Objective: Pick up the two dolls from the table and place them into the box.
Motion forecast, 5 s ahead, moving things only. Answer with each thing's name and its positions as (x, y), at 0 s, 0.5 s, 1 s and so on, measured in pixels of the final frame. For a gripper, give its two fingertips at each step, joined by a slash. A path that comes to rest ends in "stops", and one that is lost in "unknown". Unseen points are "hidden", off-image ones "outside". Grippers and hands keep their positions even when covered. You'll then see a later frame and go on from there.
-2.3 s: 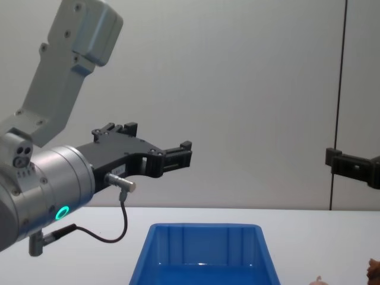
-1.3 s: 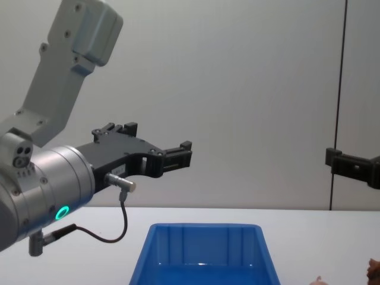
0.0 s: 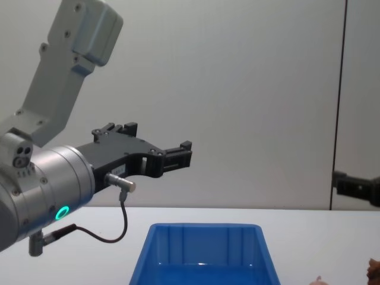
brown toy lion: (375, 275) (375, 275) (375, 275) (375, 275) (375, 275) (372, 267) (363, 246) (354, 225) (306, 213) (249, 223) hidden
robot's right gripper: (333, 176)/outside (342, 212)/outside (352, 249)/outside (349, 276)/outside outside outside (367, 279)/outside (342, 232)/(360, 230) (295, 210)/(311, 208) (232, 211)/(249, 208) (200, 224)/(236, 216)

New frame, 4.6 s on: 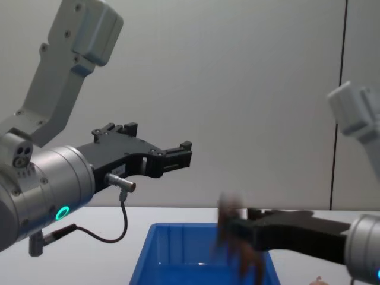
robot's right gripper: (222, 214)/(241, 210) (200, 224)/(239, 216) (231, 221)/(279, 213) (283, 230)/(335, 222) (306, 250)/(361, 241) (298, 270)/(353, 261) outside/(338, 277) outside outside outside outside

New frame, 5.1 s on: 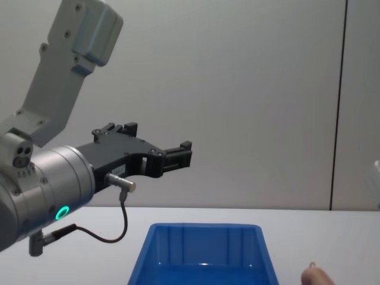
pink toy pig: (318, 280) (306, 240) (259, 201) (230, 261) (224, 273) stops
robot's left gripper: (136, 135)/(185, 157) (136, 135)/(185, 157) (136, 135)/(185, 157) (136, 135)/(185, 157) (136, 135)/(185, 157) (136, 135)/(185, 157) (136, 135)/(185, 157) (136, 135)/(185, 157) (118, 143)/(169, 163) (78, 168)/(130, 185) (50, 200)/(102, 214)
robot's right gripper: outside (292, 243)/(312, 241) (248, 204)/(266, 201) (199, 204)/(229, 199) (196, 204)/(243, 196) (249, 201)/(299, 196) (304, 204)/(357, 201) (323, 206)/(378, 203) (328, 206)/outside stops

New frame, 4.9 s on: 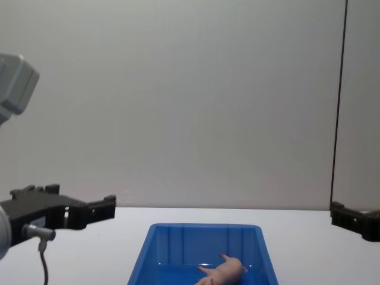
rounded blue toy: hidden hidden hidden hidden hidden hidden hidden (86, 266) (107, 229) (148, 198) hidden
robot's left gripper: (55, 193)/(107, 208) (37, 232)/(90, 244) (38, 264)/(90, 275) outside outside outside outside (64, 284)/outside (98, 225)/(106, 227) (142, 196)/(147, 198) (178, 193)/(200, 203)

